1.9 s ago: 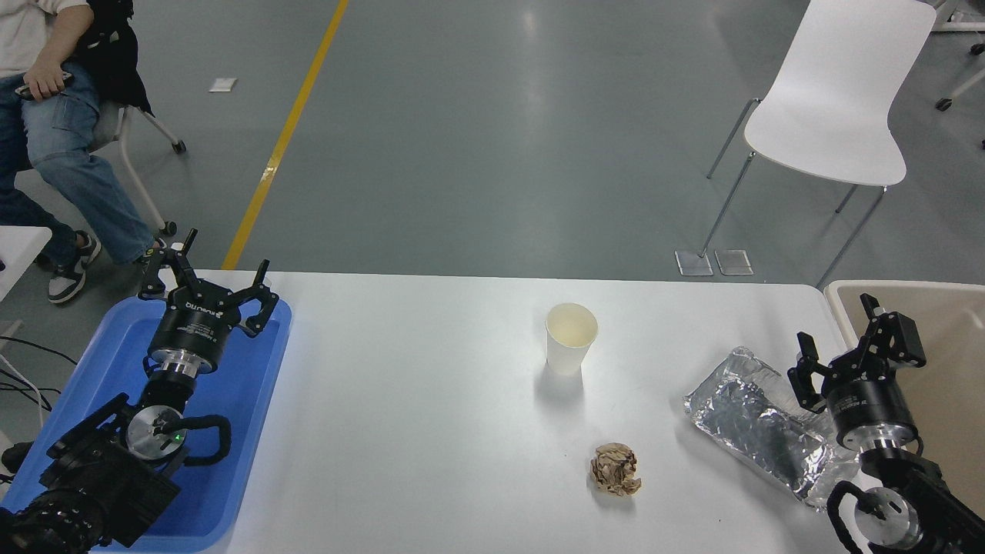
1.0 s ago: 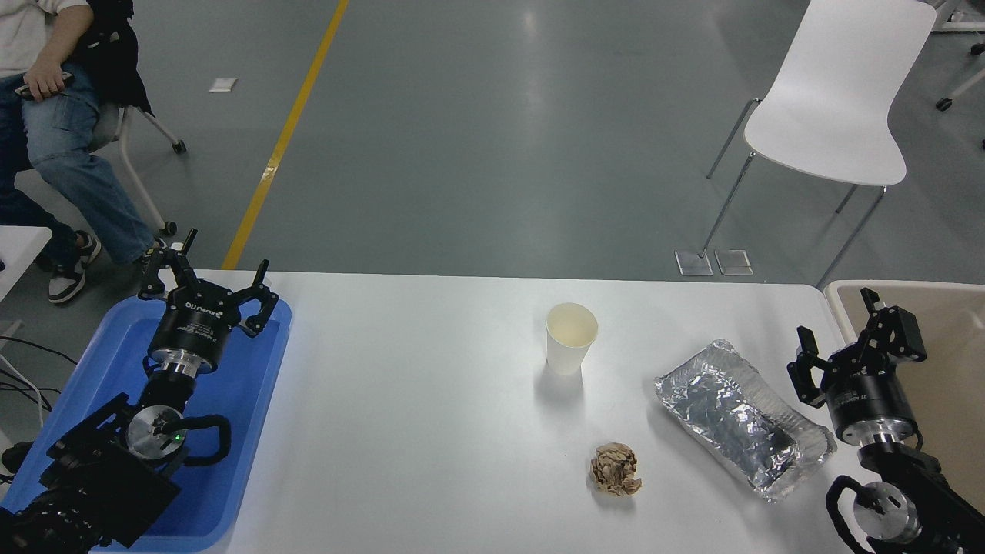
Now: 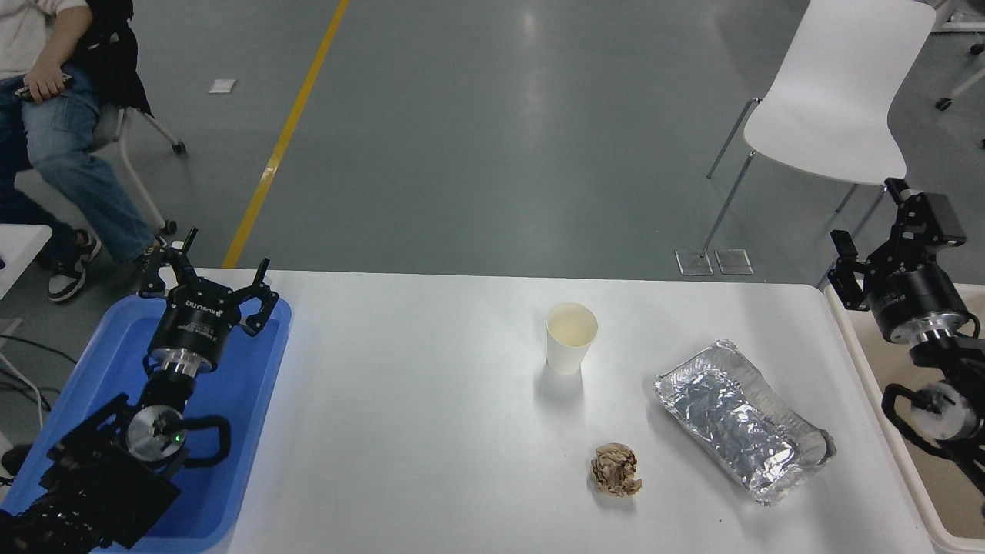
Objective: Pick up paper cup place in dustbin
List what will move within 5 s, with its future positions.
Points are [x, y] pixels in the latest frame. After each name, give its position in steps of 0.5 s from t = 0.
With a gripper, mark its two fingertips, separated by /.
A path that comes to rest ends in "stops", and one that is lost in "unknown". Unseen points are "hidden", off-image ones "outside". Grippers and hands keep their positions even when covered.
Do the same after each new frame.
robot's right gripper: [888, 184]/[837, 232] [830, 165]/[820, 223] [751, 178]/[796, 215] [679, 201]/[744, 210] [610, 237]/[674, 245] [583, 281]/[642, 287] [603, 314]/[659, 323] [596, 319]/[649, 334] [577, 329]/[629, 345] [591, 339]/[602, 342] [595, 341]/[595, 341]

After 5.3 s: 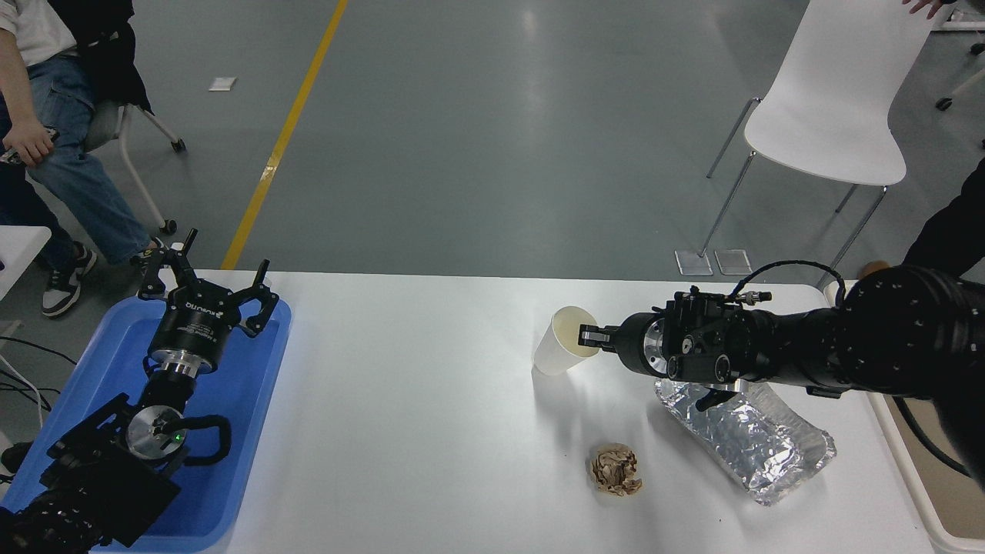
white paper cup: [565, 340] [599, 277] [658, 178] [685, 149] [740, 164] [874, 210] [968, 255] hidden [980, 377] hidden hidden
robot's right gripper: [591, 336]/[591, 336] [623, 279]/[623, 279] [692, 167]/[692, 167] [723, 143]/[723, 143] [744, 152]/[744, 152] [941, 208]/[941, 208] outside outside outside outside [899, 213]/[966, 238]

